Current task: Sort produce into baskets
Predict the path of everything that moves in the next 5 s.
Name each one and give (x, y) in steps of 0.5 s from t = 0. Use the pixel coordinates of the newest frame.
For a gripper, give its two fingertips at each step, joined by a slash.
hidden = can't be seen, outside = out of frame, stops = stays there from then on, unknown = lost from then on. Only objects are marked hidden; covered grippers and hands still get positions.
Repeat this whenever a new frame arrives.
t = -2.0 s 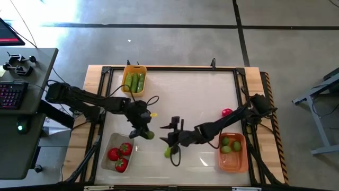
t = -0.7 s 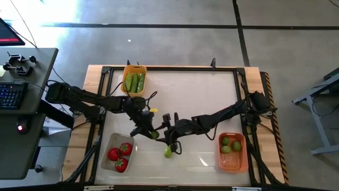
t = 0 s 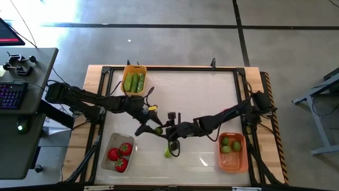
green lime: (158, 131) (179, 134) hidden hidden hidden (236, 155) stops
robot's left gripper: (162, 126)/(158, 134) (162, 120)/(158, 129) (160, 118)/(156, 127) stops
robot's right gripper: (158, 135)/(158, 129) (177, 136)/(177, 130) (213, 144)/(216, 139) (231, 152)/(235, 148) (231, 155)/(238, 151) (225, 141)/(233, 136) (221, 114)/(229, 110) (224, 114)/(233, 109) (224, 114)/(233, 109) (225, 113)/(233, 107) (225, 112)/(233, 106)

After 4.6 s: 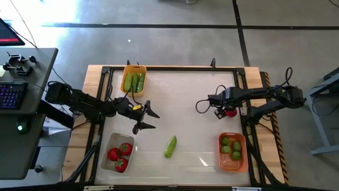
red tomato: (231, 112) (230, 114) (230, 116) (231, 117) (233, 118) (215, 117) (188, 111) (177, 102) (176, 99) stops
robot's left gripper: (160, 118)/(156, 127) (160, 118)/(156, 127) (160, 118)/(156, 128) (160, 118)/(156, 128) (160, 118)/(156, 127) (160, 118)/(157, 127) (160, 118)/(157, 127) (160, 104)/(161, 113) (160, 99)/(164, 111) (163, 99)/(168, 111) (170, 99)/(176, 108)
robot's right gripper: (225, 113)/(233, 107) (225, 112)/(232, 106) (223, 111)/(231, 106) (227, 118)/(234, 111) (229, 119)/(233, 113) (214, 118)/(218, 113) (186, 114)/(191, 109) (177, 103)/(182, 99) stops

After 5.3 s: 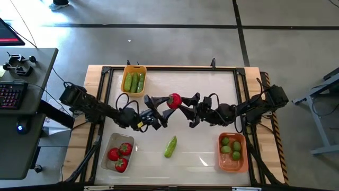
red tomato: (174, 101) (174, 98) (174, 99) (156, 115) (138, 129) (126, 138) (117, 144) stops
robot's left gripper: (171, 98)/(176, 107) (171, 98)/(173, 103) (171, 98)/(173, 103) (165, 107)/(165, 112) (134, 127)/(133, 133) (114, 134)/(113, 140) (114, 139)/(112, 146) (113, 139)/(111, 150) (128, 137)/(126, 143) (154, 141)/(154, 141) (164, 144)/(163, 146)
robot's right gripper: (179, 105)/(180, 98) (177, 101)/(180, 95) (180, 106)/(184, 97) (183, 98)/(190, 92) (183, 97)/(190, 91) (183, 97)/(190, 90) (183, 97)/(190, 90) (183, 97)/(190, 90) (182, 100)/(189, 93) (183, 102)/(190, 95) (184, 101)/(188, 97)

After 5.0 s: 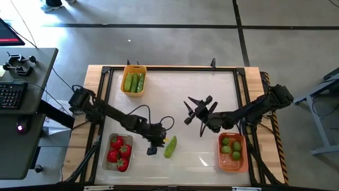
light green cucumber: (171, 147) (171, 147) (171, 147) (173, 147) (189, 147) (205, 150) (212, 152) (212, 152) (212, 152) (213, 152) (216, 153)
robot's left gripper: (164, 144)/(163, 146) (167, 147)/(165, 156) (169, 145)/(170, 155) (173, 146)/(174, 156) (167, 138)/(169, 148) (166, 134)/(167, 142) (169, 141)/(168, 143) (168, 141)/(168, 143) (169, 141)/(168, 143) (167, 138)/(167, 140) (167, 139)/(166, 141)
robot's right gripper: (184, 101)/(188, 97) (184, 101)/(188, 98) (185, 103)/(188, 99) (185, 103)/(188, 100) (185, 103)/(188, 100) (182, 117)/(186, 112) (189, 141)/(195, 135) (205, 149)/(212, 145) (207, 150)/(215, 145) (210, 149)/(217, 144) (211, 151)/(218, 147)

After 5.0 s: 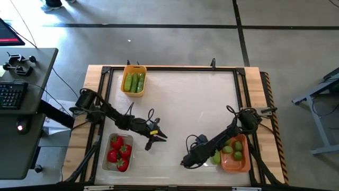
light green cucumber: (216, 153) (208, 149) (202, 145) (202, 145) (202, 145) (202, 145) hidden hidden hidden hidden (154, 101)
robot's left gripper: (167, 139)/(166, 141) (164, 136)/(163, 139) (156, 130)/(155, 133) (156, 130)/(155, 133) (156, 130)/(155, 133) (156, 130)/(155, 133) (156, 130)/(155, 133) (156, 130)/(155, 133) (154, 125)/(154, 125) (153, 118)/(152, 122) (154, 104)/(155, 114)
robot's right gripper: (211, 151)/(218, 147) (202, 145)/(206, 142) (193, 135)/(194, 134) (197, 136)/(199, 134) (201, 142)/(204, 136) (198, 138)/(202, 134) (194, 142)/(200, 135) (195, 144)/(201, 137) (182, 135)/(184, 131) (155, 111)/(157, 107) (149, 102)/(151, 98)

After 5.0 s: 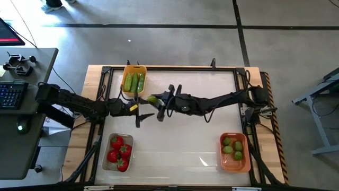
light green cucumber: (154, 101) (152, 102) (150, 107) (144, 95) (138, 84) (136, 79) stops
robot's left gripper: (154, 104)/(155, 114) (152, 99)/(152, 109) (152, 105)/(151, 114) (153, 106)/(152, 111) (146, 89)/(148, 93) (133, 76)/(136, 78) (134, 78)/(137, 80) (133, 78)/(139, 82) (138, 76)/(143, 81) (149, 85)/(150, 91) (150, 99)/(150, 101)
robot's right gripper: (149, 102)/(151, 98) (147, 103)/(149, 98) (146, 106)/(148, 101) (148, 104)/(150, 97) (166, 83)/(170, 78) (175, 81)/(175, 81) (175, 82)/(175, 82) (175, 83)/(175, 83) (174, 84)/(174, 84) (177, 95)/(177, 95) (195, 100)/(195, 100)

